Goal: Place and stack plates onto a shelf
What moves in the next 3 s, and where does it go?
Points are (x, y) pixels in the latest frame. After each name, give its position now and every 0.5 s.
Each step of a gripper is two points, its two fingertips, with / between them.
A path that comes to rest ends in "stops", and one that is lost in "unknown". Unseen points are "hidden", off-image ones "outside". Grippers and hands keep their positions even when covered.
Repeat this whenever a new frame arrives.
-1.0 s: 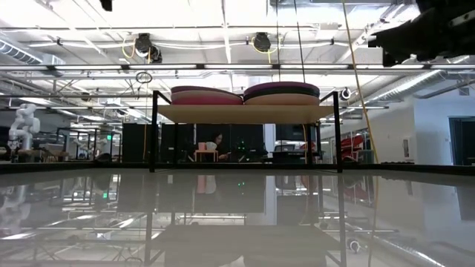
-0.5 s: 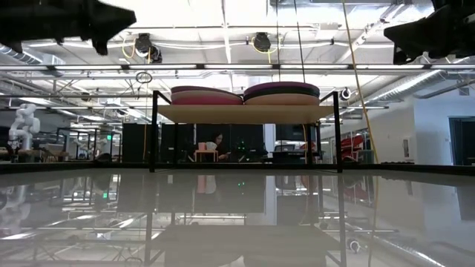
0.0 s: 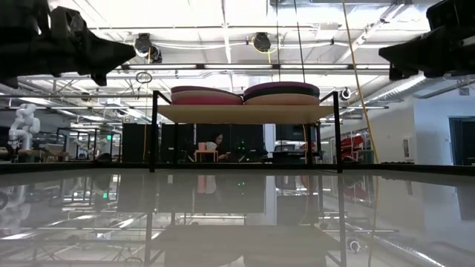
robot's right gripper: (381, 51)/(381, 51) (380, 62)/(380, 62) stops

